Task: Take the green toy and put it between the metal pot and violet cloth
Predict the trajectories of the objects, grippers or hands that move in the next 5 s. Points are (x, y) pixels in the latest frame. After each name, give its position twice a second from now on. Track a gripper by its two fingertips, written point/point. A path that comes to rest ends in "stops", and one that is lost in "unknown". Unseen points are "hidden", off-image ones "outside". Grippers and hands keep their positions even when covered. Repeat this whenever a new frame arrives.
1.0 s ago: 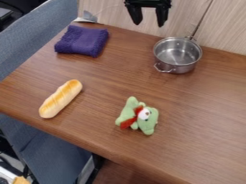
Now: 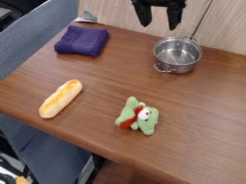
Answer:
green teddy bear: (138, 116) (138, 116) (138, 116) (134, 106) (135, 104) (137, 89) (136, 65) (133, 34) (134, 37) (130, 47) (131, 46)
black robot gripper: (145, 27)/(172, 30) (139, 64)/(163, 75) (132, 102)/(154, 119) (124, 103)/(145, 122) (129, 106)/(140, 117) (128, 90)/(137, 100) (126, 65)/(135, 74) (125, 36)/(134, 42) (127, 41)/(138, 45) (122, 48)/(135, 53) (118, 46)/(140, 51)

